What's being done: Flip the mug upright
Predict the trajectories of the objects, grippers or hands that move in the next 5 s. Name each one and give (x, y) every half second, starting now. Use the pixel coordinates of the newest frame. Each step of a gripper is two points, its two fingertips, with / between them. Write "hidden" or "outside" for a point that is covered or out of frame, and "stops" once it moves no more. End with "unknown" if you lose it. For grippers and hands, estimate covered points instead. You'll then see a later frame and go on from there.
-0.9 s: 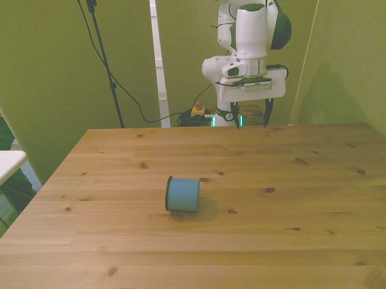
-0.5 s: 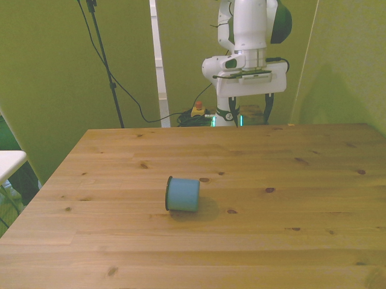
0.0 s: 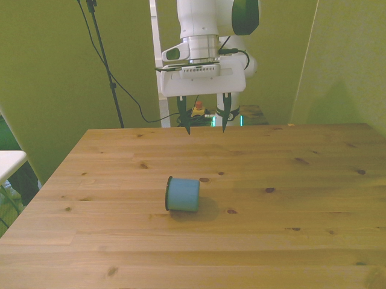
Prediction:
gripper: (195, 126)/(225, 124) (175, 139)/(205, 138) (155, 157)/(186, 156) (152, 171)/(182, 169) (158, 184)/(186, 176) (159, 186)/(185, 175) (172, 189)/(194, 172) (178, 190)/(196, 169) (183, 192)/(199, 169) (186, 193)/(201, 169) (187, 193)/(202, 170)

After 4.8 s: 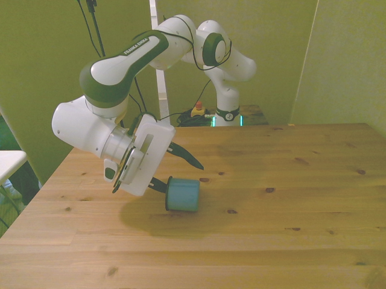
blue enamel mug: (183, 194) (187, 195) (188, 195) (179, 186) (179, 178) (209, 178) (220, 170) (218, 174) (219, 178) stops
gripper: (186, 193)/(201, 169) (189, 191)/(199, 174) (192, 187)/(195, 181) (189, 178)/(189, 177) (182, 169)/(182, 169) (233, 171)/(233, 171) (233, 162)/(233, 162) (231, 174)/(231, 174) (233, 176)/(233, 176) (230, 171)/(235, 170) (225, 147)/(243, 144)

